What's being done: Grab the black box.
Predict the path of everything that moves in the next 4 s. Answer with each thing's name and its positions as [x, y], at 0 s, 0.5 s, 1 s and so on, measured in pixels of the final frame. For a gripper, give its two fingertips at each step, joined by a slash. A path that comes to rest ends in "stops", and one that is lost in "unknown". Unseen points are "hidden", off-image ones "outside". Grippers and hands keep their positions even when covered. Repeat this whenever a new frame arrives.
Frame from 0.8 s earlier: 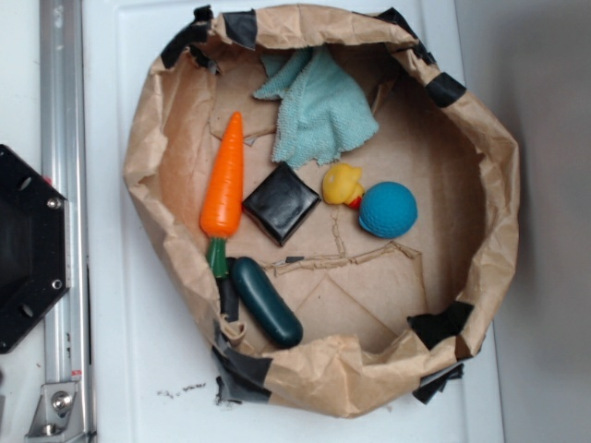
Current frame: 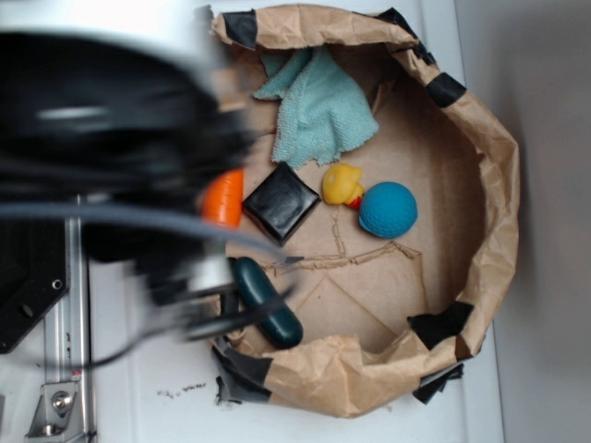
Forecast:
dark green toy cucumber: [267, 302] [267, 302] [272, 313] [280, 321] [292, 311] stops
blue dimpled ball: [388, 209] [388, 209] [388, 212] [394, 215] [411, 214] [404, 213] [397, 213] stops
yellow rubber duck: [343, 185] hidden hidden [346, 183] [352, 179] [354, 182] [356, 185] hidden hidden
black robot gripper: [189, 263]/[199, 157] [309, 232]/[306, 130] [306, 240]/[314, 143] [285, 255]/[308, 164] [302, 256]/[326, 166] [301, 249]/[315, 155] [301, 243]/[304, 143] [302, 241]/[304, 142] [305, 242]/[309, 148]

